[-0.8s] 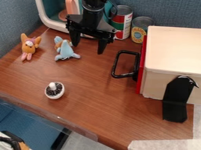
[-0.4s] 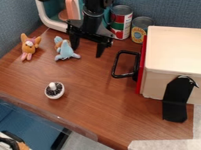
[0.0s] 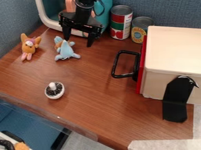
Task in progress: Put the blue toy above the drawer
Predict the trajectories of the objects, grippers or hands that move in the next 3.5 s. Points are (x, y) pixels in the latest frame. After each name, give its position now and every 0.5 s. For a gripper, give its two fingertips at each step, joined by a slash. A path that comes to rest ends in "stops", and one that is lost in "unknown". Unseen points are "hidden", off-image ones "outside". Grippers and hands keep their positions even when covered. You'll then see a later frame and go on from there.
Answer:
light blue plush toy: (66, 49) (66, 49) (68, 47) (75, 42) (82, 38) (96, 34) (142, 35) (178, 36)
black robot gripper: (67, 40)/(89, 46) (60, 40)/(81, 46) (60, 39)/(78, 45) (69, 37)/(82, 41) (78, 35)/(87, 37) (94, 33)/(99, 34) (139, 33)/(144, 35) (174, 33)/(181, 35)

